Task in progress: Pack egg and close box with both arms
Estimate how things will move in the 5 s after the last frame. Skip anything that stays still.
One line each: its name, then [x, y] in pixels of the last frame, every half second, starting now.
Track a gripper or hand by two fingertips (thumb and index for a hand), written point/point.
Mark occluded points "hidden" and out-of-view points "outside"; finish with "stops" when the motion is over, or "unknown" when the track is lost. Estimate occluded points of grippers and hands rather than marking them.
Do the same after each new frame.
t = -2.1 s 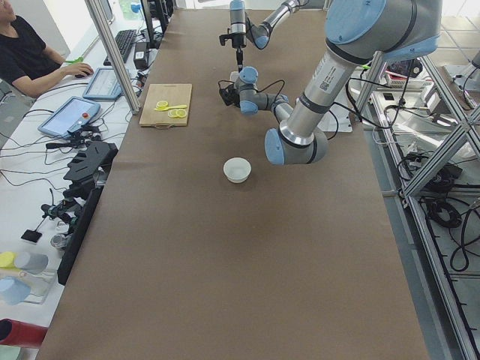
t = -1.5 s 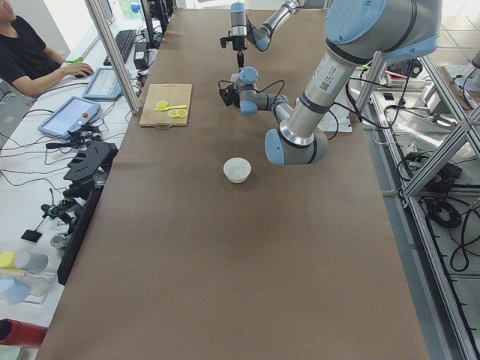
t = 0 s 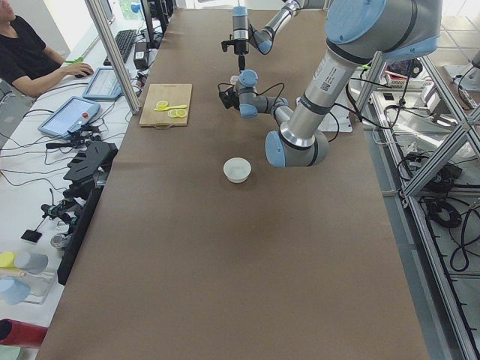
clear plastic egg box: [240, 85] [240, 91] [241, 95] stops
hand on the left: [87, 76]/[93, 73] [87, 76]/[93, 73] [87, 76]/[93, 73] [87, 76]/[93, 73] [87, 76]/[93, 73] [87, 76]/[93, 73] [87, 76]/[93, 73] [87, 76]/[93, 73] [87, 76]/[93, 73] [83, 70]/[88, 69] [75, 59]/[79, 62]
robot's left gripper: [231, 105]/[231, 105] [229, 108]/[229, 108] [226, 113]/[226, 113] [225, 113]/[225, 113] [220, 112]/[220, 112] [205, 118]/[198, 106] [189, 140]/[182, 121] [177, 176]/[174, 155] [183, 224]/[186, 200] [187, 269]/[192, 241] [176, 263]/[185, 234]
robot's right gripper: [242, 80]/[242, 81] [244, 85]/[244, 86] [249, 95]/[249, 96] [252, 98]/[251, 99] [252, 95]/[252, 97] [251, 82]/[251, 84] [241, 68]/[243, 68] [229, 53]/[229, 49] [228, 34]/[225, 27] [233, 16]/[230, 9] [243, 7]/[241, 1]

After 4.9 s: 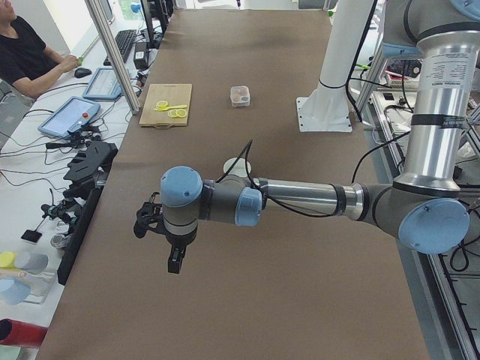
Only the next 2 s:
robot's left gripper: [178, 268]/[186, 239] [173, 252]/[183, 225] stops
robot's right gripper: [239, 8]/[237, 2] [248, 6]/[247, 1] stops

